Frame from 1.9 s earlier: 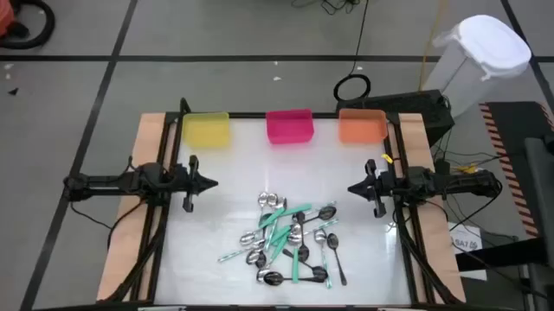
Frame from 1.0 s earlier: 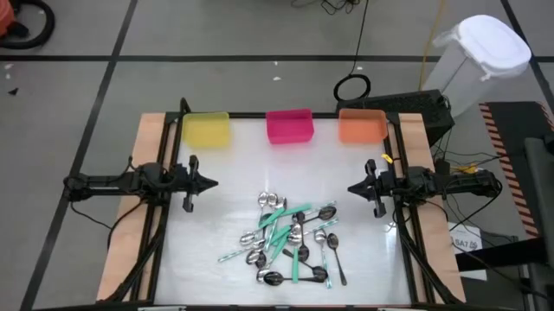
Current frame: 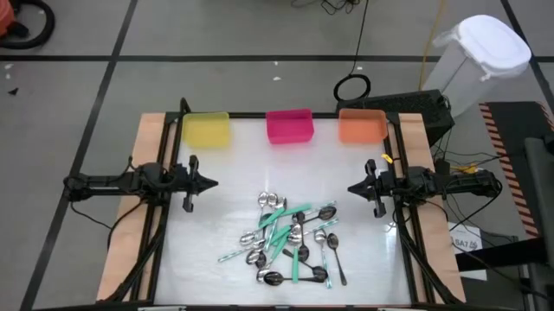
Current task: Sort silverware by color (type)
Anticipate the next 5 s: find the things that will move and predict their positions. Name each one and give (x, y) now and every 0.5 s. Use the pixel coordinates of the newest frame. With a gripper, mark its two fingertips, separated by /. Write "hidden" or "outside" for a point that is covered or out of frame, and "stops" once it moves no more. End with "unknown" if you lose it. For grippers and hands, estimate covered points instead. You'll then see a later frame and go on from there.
robot's left gripper: (219, 185)/(219, 185) (219, 185)/(219, 185) (219, 185)/(219, 185) (219, 185)/(219, 185) (219, 185)/(219, 185) (219, 185)/(219, 185) (219, 185)/(219, 185) (219, 184)/(219, 184) (219, 178)/(219, 178) (218, 176)/(218, 176) (215, 164)/(215, 164)
robot's right gripper: (347, 191)/(347, 190) (347, 191)/(346, 190) (347, 191)/(347, 190) (350, 187)/(350, 186) (355, 177)/(355, 176) (345, 179)/(345, 178) (331, 189)/(331, 188) (320, 194)/(320, 193) (314, 199)/(314, 198) (309, 200)/(309, 199) (306, 200)/(306, 198)

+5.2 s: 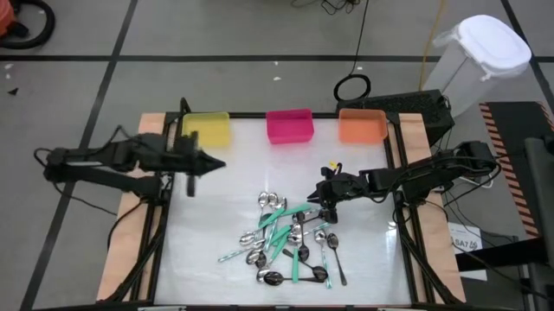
robot's left gripper: (230, 168)/(230, 168) (257, 198)/(257, 198) (274, 207)/(274, 207) (264, 200)/(264, 200) (259, 199)/(259, 199) (260, 199)/(260, 199) (261, 197)/(261, 197) (262, 196)/(262, 196) (262, 196)/(262, 196) (261, 199)/(261, 199) (261, 203)/(261, 203)
robot's right gripper: (307, 200)/(307, 198) (309, 201)/(309, 198) (309, 204)/(309, 201) (310, 204)/(310, 201) (306, 208)/(305, 199) (305, 212)/(304, 199) (304, 213)/(303, 201) (304, 210)/(304, 205) stops

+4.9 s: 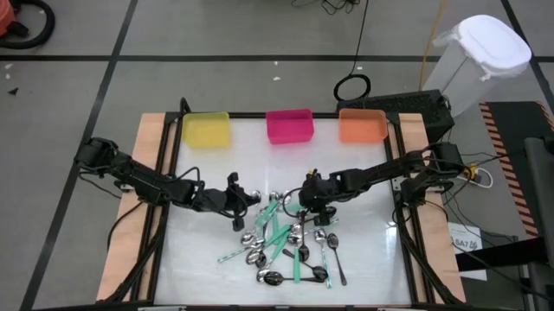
teal-handled spoon: (284, 209) (285, 212) (286, 211) (287, 212) (287, 210) (287, 207) (286, 202) (282, 215) (280, 224) stops
teal-handled spoon: (261, 223) (260, 223) (259, 223) (256, 226) (251, 231) (247, 235) stops
spoon with patterned handle: (274, 213) (274, 217) (278, 214) (287, 212) (292, 203) (293, 199) stops
robot's left gripper: (261, 202)/(261, 202) (260, 204)/(260, 204) (260, 204)/(260, 204) (260, 204)/(260, 204) (260, 204)/(260, 204) (261, 204)/(261, 204) (263, 200)/(263, 201) (263, 196)/(266, 207) (264, 193)/(268, 204) (267, 205)/(269, 216) (276, 220)/(277, 232)
robot's right gripper: (305, 207)/(304, 202) (307, 211)/(306, 206) (308, 208)/(308, 204) (312, 212)/(312, 207) (313, 209)/(312, 204) (311, 207)/(311, 202) (310, 203)/(309, 198) (305, 214)/(304, 209) (302, 218)/(301, 214) stops

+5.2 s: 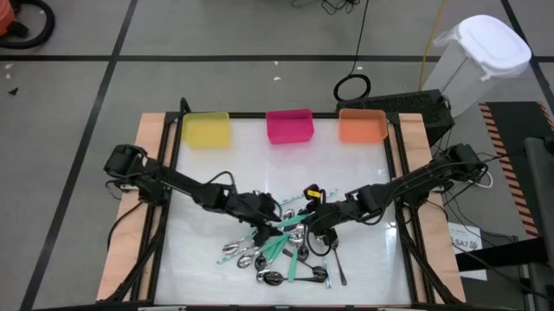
teal-handled spoon: (280, 225) (281, 224) (284, 220) (285, 215) (284, 209) (285, 206) (283, 207) (283, 208) (281, 207) (282, 196) (280, 177)
robot's left gripper: (282, 223)/(283, 235) (282, 229)/(283, 235) (282, 229)/(282, 229) (281, 225)/(281, 225) (282, 212)/(282, 212) (286, 211)/(286, 211) (278, 214)/(278, 214) (279, 215)/(279, 215) (278, 215)/(278, 216) (274, 194)/(278, 206) (252, 182)/(258, 193)
robot's right gripper: (300, 219)/(299, 214) (303, 218)/(301, 213) (303, 217)/(300, 210) (311, 213)/(310, 200) (312, 203)/(313, 191) (304, 214)/(303, 201) (302, 205)/(302, 193) (298, 204)/(297, 195) (296, 202)/(296, 200) (303, 194)/(303, 191) (303, 171)/(303, 168)

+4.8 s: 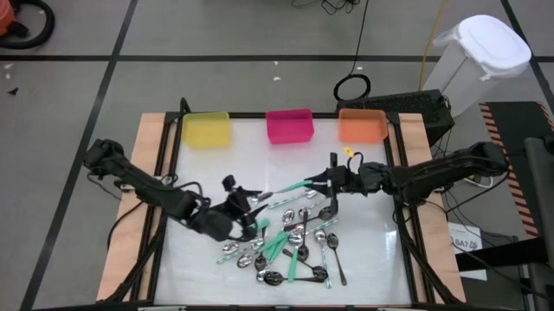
teal-handled spoon: (283, 190) (277, 162) (267, 150) (258, 145) (259, 144) (259, 145) (257, 145) (246, 138) (229, 125) (215, 116) (209, 114)
robot's left gripper: (263, 191)/(268, 204) (252, 168)/(258, 179) (258, 150)/(261, 159) (260, 142)/(261, 149) (261, 135)/(261, 140) (261, 138)/(262, 139) (260, 138)/(260, 139) (248, 133)/(248, 135) (233, 120)/(233, 122) (216, 115)/(216, 116) (208, 118)/(208, 119)
robot's right gripper: (303, 183)/(304, 180) (300, 158)/(300, 156) (288, 149)/(288, 147) (282, 145)/(283, 143) (282, 145)/(283, 143) (282, 145)/(283, 143) (283, 150)/(287, 140) (297, 155)/(302, 143) (303, 174)/(306, 160) (305, 176)/(307, 162) (308, 179)/(310, 166)

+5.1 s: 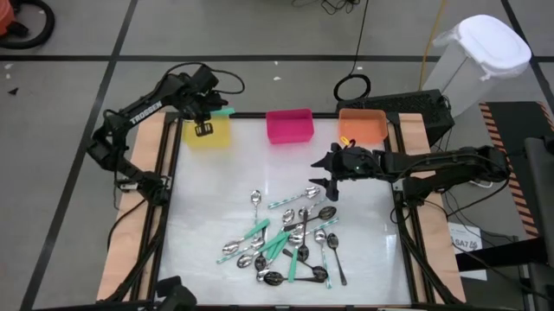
teal-handled spoon: (208, 114) (203, 118) (200, 123) (203, 123) (205, 124) (207, 126) (209, 132) stops
robot's left gripper: (207, 117)/(207, 119) (200, 123)/(201, 124) (197, 127)/(198, 128) (200, 125)/(201, 128) (201, 125)/(202, 127) (202, 124)/(205, 128) (200, 130)/(203, 134) (210, 116)/(214, 120) (231, 138)/(234, 144) (244, 175)/(246, 181) (245, 208)/(247, 214)
robot's right gripper: (309, 179)/(311, 166) (310, 182)/(312, 169) (310, 182)/(311, 169) (310, 182)/(311, 169) (310, 182)/(311, 169) (310, 182)/(311, 169) (310, 182)/(311, 169) (310, 183)/(312, 169) (311, 183)/(313, 170) (313, 184)/(315, 172) (310, 202)/(312, 189)

